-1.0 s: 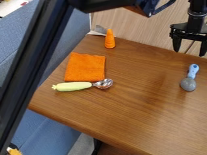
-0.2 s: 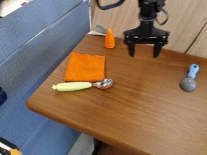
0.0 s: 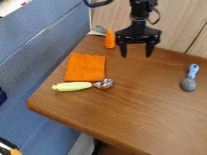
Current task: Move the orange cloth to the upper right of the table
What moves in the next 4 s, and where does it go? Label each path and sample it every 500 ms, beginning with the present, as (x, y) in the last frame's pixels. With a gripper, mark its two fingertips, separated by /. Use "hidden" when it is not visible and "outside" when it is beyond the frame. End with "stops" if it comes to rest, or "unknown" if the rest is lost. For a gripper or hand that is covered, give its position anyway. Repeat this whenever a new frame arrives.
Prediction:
orange cloth: (86, 67) (86, 67) (86, 67) (86, 67) (93, 64) (106, 62) (131, 62) (156, 62) (171, 62)
orange toy carrot: (110, 39) (110, 39) (110, 39) (110, 39) hidden hidden hidden hidden (114, 39)
black robot gripper: (124, 57)/(148, 57) (96, 60)/(117, 57) (83, 64)/(102, 60) (81, 71)/(97, 66) (87, 69)/(103, 64) (99, 66)/(115, 61) (124, 66)/(141, 61) (148, 65)/(167, 62) (163, 64)/(182, 62)

